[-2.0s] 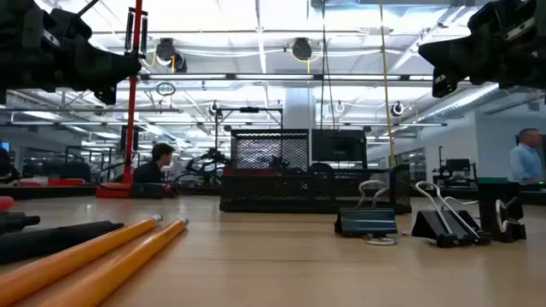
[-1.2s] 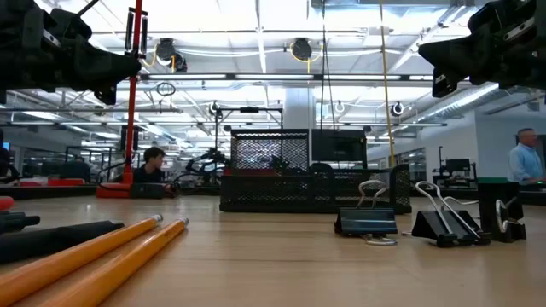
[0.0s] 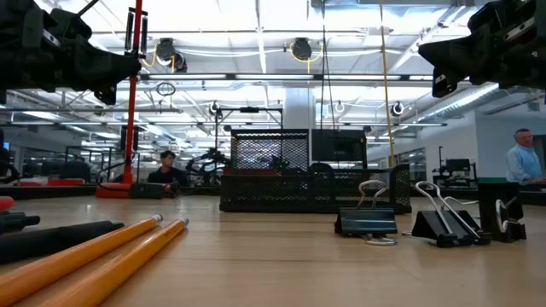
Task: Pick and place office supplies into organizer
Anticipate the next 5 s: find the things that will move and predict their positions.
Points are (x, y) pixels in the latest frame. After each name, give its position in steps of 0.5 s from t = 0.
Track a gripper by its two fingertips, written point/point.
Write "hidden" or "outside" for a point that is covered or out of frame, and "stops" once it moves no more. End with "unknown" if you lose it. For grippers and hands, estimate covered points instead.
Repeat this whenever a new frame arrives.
robot's left gripper: (140, 66)/(137, 63) (140, 66)/(137, 63) (140, 67)/(137, 64) (140, 67)/(137, 64) (140, 66)/(137, 64) (139, 57)/(136, 53) (139, 62)/(136, 58) (114, 9)/(108, 5) (146, 62)/(141, 59) (160, 26)/(155, 22) (162, 33)/(156, 28)
robot's right gripper: (421, 67)/(421, 67) (421, 66)/(421, 67) (421, 67)/(421, 67) (421, 67)/(421, 67) (421, 66)/(421, 67) (421, 64)/(421, 64) (417, 70)/(417, 70) (411, 56)/(411, 57) (407, 44)/(407, 44) (407, 14)/(407, 14) (379, 24)/(379, 24)

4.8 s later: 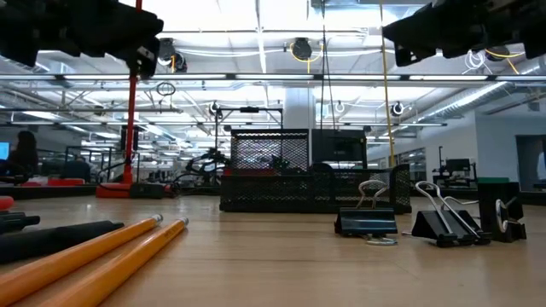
black binder clip: (502, 213) (502, 213) (502, 213) (502, 213) (502, 213) (502, 213) (502, 213) (488, 213) (465, 212) stops
black binder clip: (449, 222) (449, 222) (449, 222) (449, 222) (449, 222) (449, 222) (449, 222) (445, 222) (437, 222) (433, 222) (433, 222)
robot's left gripper: (164, 22)/(158, 17) (159, 40)/(152, 35) (156, 49)/(150, 45) (158, 53)/(151, 48) (157, 53)/(151, 49) (155, 60)/(149, 56) (155, 60)/(149, 55) (155, 60)/(149, 56) (155, 60)/(149, 56) (155, 62)/(148, 58) (154, 65)/(147, 61)
robot's right gripper: (385, 29)/(385, 29) (357, 25)/(357, 26) (354, 11)/(354, 11) (385, 22)/(375, 29) (481, 78)/(427, 95) (514, 165)/(442, 169) (535, 241)/(451, 226) (497, 237)/(452, 227) (469, 225)/(464, 224) (493, 229)/(447, 220) (471, 189)/(424, 186)

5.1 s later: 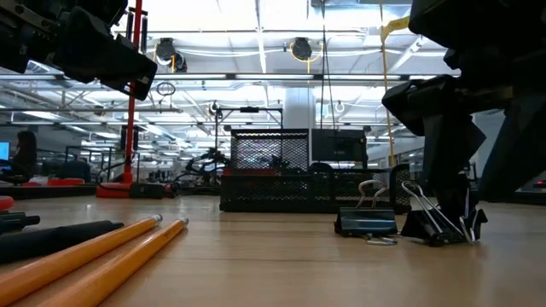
black binder clip: (462, 214) (438, 183) (414, 152) (390, 121) (350, 134) (309, 148) (278, 160) (282, 165) (283, 170) (288, 190) (288, 190)
black binder clip: (433, 222) (423, 221) (414, 221) (405, 220) stops
black binder clip: (367, 218) (361, 218) (354, 218) (348, 218) stops
robot's right gripper: (472, 191)/(425, 188) (458, 193)/(418, 190) (426, 195)/(420, 195) (390, 107)/(387, 108) (301, 75)/(300, 75) (274, 133)/(274, 133) (278, 153)/(279, 153) (282, 157)/(282, 157) (281, 159)/(281, 158) (277, 155)/(280, 154) (286, 71)/(288, 70)

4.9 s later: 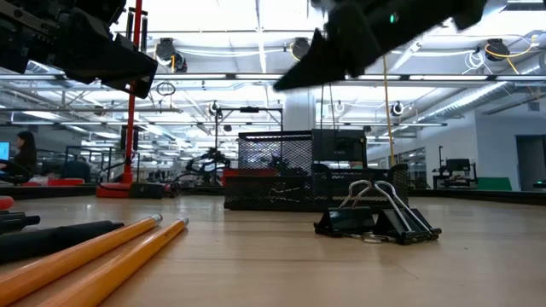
black binder clip: (405, 220) (405, 220) (405, 220) (405, 220) (405, 220) (405, 220) (405, 220) (405, 220) (405, 220) (402, 220) (387, 172)
black binder clip: (348, 218) (348, 218) (348, 218) (348, 218) (348, 218) (348, 218) (348, 218) (348, 218) (348, 218) (344, 218) (327, 220)
robot's left gripper: (154, 66)/(147, 62) (153, 67)/(146, 64) (154, 72)/(148, 69) (155, 72)/(148, 69) (155, 72)/(148, 69) (157, 73)/(151, 70) (159, 75)/(154, 72) stops
robot's right gripper: (275, 87)/(277, 87) (307, 108)/(307, 108) (304, 134)/(304, 134) (307, 137)/(307, 137) (309, 120)/(309, 120) (374, 44)/(358, 56) (376, 104)/(352, 119) (396, 170)/(364, 184) (402, 182)/(367, 195) (380, 205)/(359, 210) (366, 157)/(365, 158)

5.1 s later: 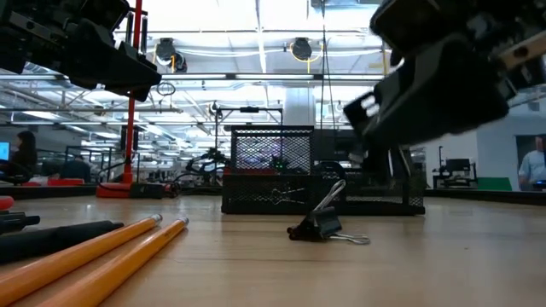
black binder clip: (384, 160) (309, 60) (267, 122) (265, 144) (263, 167) (260, 189) stops
black binder clip: (322, 221) (322, 221) (322, 221) (322, 221) (322, 221) (322, 221) (322, 221) (322, 221) (322, 221) (314, 206) (292, 169)
robot's right gripper: (368, 137)/(367, 138) (294, 47)/(294, 47) (252, 111)/(252, 111) (255, 140)/(255, 140) (261, 155)/(261, 155) (259, 157)/(261, 155) (266, 69)/(262, 73) (374, 85)/(341, 89) (340, 156)/(306, 149) (334, 208)/(307, 197) (312, 193)/(310, 192)

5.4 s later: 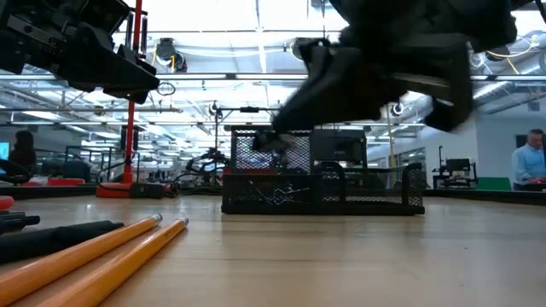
black binder clip: (275, 139) (275, 145) (283, 167) (284, 179) (282, 181) stops
robot's left gripper: (158, 82)/(152, 79) (158, 82)/(152, 79) (158, 82)/(152, 79) (157, 82)/(151, 80) (157, 84)/(151, 81) (153, 93)/(147, 91) (155, 94)/(150, 93) stops
robot's right gripper: (275, 123)/(275, 123) (277, 136)/(277, 136) (280, 152)/(280, 152) (278, 162)/(279, 160) (277, 101)/(277, 98) (326, 92)/(326, 92) (346, 125)/(346, 125) (352, 168)/(352, 168) (355, 178)/(355, 178) (340, 120)/(340, 120) (364, 51)/(364, 51)

